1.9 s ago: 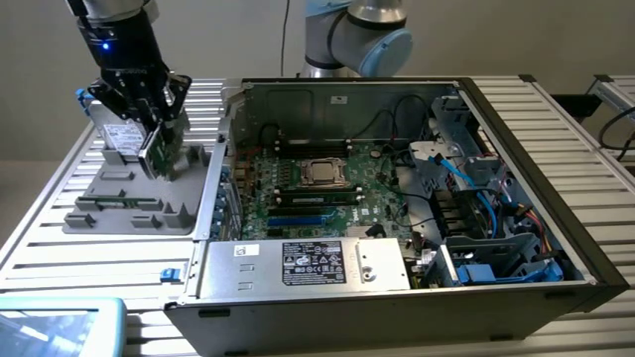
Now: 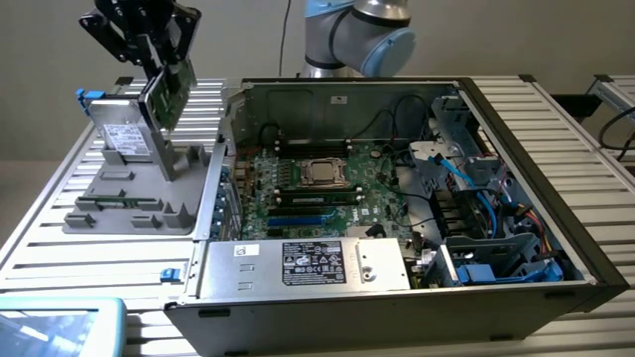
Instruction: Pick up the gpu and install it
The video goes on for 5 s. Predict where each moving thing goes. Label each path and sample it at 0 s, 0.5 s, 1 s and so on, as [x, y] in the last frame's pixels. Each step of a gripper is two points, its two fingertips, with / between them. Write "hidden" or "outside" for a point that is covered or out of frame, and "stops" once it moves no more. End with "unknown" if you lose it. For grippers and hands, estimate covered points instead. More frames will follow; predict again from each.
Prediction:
green graphics card: [168, 94] [176, 84] [187, 77] [198, 72] [216, 72] [233, 72] [251, 72] [268, 74] [282, 80] [296, 87] [310, 95]
gripper: [174, 89]/[160, 89] [183, 76]/[169, 76] [192, 69]/[178, 69] [206, 66]/[192, 65] [224, 65]/[210, 65] [242, 64]/[228, 64] [259, 64]/[245, 64] [277, 67]/[263, 66] [290, 72]/[276, 72] [302, 78]/[288, 78] [315, 85]/[301, 85]

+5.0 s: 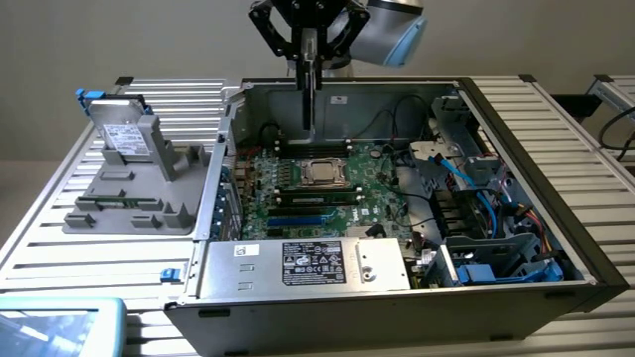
green graphics card: [310, 95] [321, 103] [327, 107] stops
gripper: [315, 85]/[301, 85] [326, 95]/[312, 94] [334, 100]/[320, 99] stops

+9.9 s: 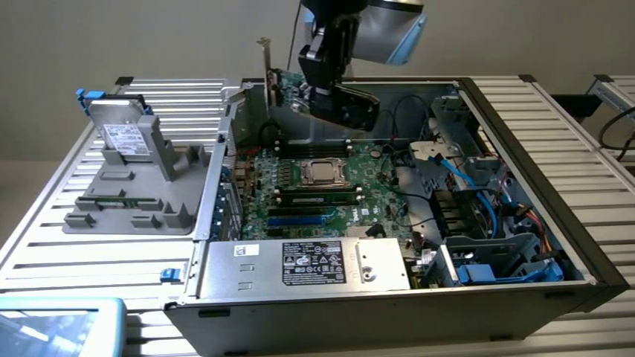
green graphics card: [323, 101] [322, 101] [322, 102] [321, 103] [321, 105] [321, 107] [321, 110] [320, 112] [320, 114] [318, 117] [314, 121]
gripper: [330, 98]/[325, 105] [329, 98]/[326, 105] [329, 98]/[326, 106] [328, 99]/[327, 106] [330, 100]/[329, 108] [330, 102]/[331, 110] [330, 102]/[331, 110] [330, 104]/[330, 111] [328, 109]/[328, 116] [326, 113]/[327, 121] [323, 117]/[324, 125]

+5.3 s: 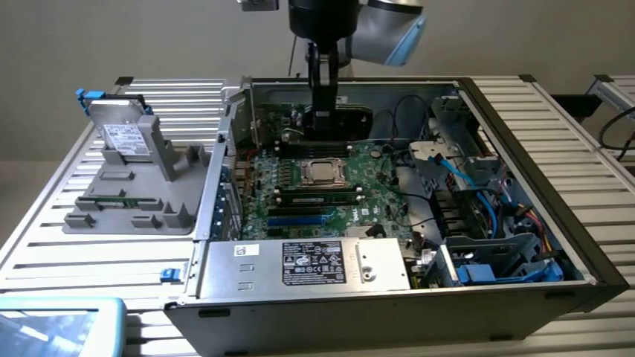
green graphics card: [313, 123] [310, 128] [307, 132] [305, 137] [303, 142] [303, 151] [303, 159] [303, 167] [303, 173] [303, 178] [303, 181]
gripper: [320, 119]/[321, 127] [315, 123]/[316, 130] [311, 126]/[311, 133] [311, 132]/[311, 140] [311, 139]/[311, 147] [311, 147]/[312, 155] [312, 156]/[312, 164] [312, 162]/[312, 171] [312, 168]/[312, 177] [312, 173]/[312, 182] [312, 177]/[312, 185]

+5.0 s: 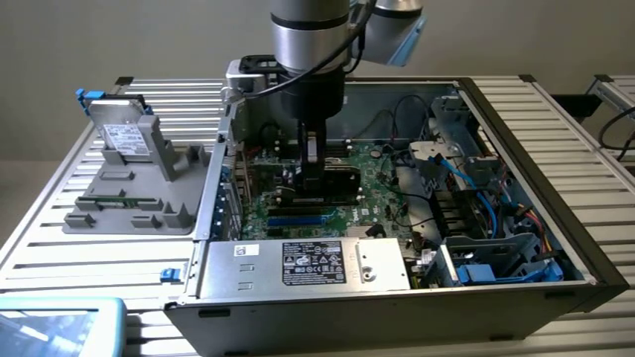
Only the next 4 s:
green graphics card: [303, 181] [303, 187] [303, 187] [302, 188] [301, 189] [300, 191] [299, 193] stops
gripper: [312, 177]/[312, 185] [312, 180]/[312, 189] [312, 181]/[312, 189] [312, 181]/[312, 189] [310, 182]/[311, 191] [308, 184]/[308, 193] [307, 187]/[307, 196] stops

